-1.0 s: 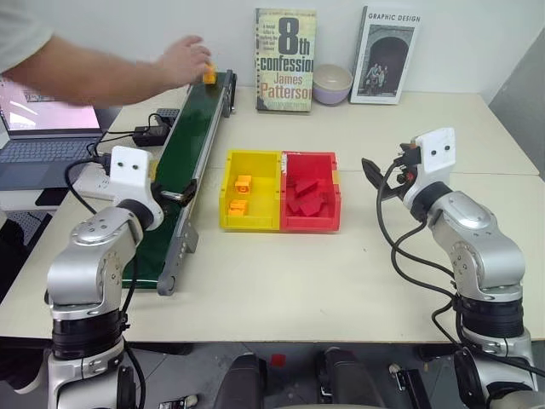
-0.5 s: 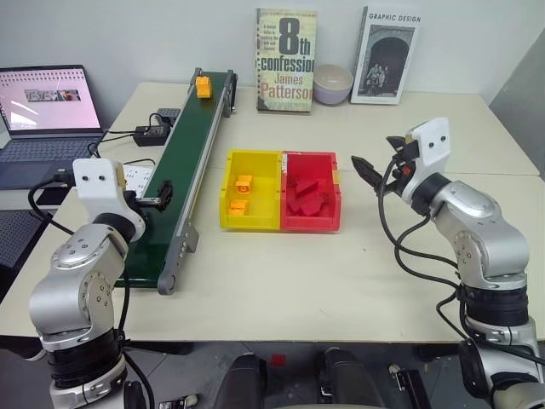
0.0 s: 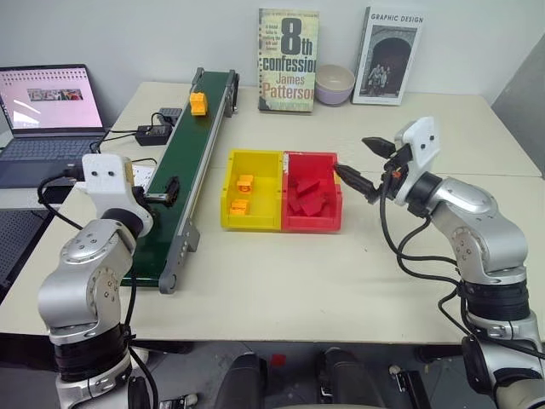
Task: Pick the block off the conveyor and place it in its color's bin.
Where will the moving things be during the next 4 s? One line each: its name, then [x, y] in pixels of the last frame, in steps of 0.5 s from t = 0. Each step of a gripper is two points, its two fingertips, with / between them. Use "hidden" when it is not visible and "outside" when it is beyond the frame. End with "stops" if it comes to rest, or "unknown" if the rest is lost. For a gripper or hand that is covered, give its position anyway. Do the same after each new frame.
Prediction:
yellow-orange toy block: [198, 104] [191, 123] [182, 144] [171, 168] [152, 191] [206, 188] [305, 173] [265, 169] [252, 167]
left gripper: [129, 176]/[175, 177] [141, 173]/[186, 175] [149, 172]/[192, 174] [152, 175]/[192, 176] [140, 187]/[166, 188] [204, 183]/[222, 187] [315, 168]/[324, 181] [277, 165]/[285, 177] [264, 163]/[272, 174]
right gripper: [334, 166]/[362, 140] [303, 181]/[318, 141] [300, 190]/[313, 149] [302, 189]/[315, 148] [302, 178]/[317, 139] [315, 184]/[336, 148] [336, 199]/[368, 165] [317, 203]/[346, 166] [303, 212]/[330, 172]

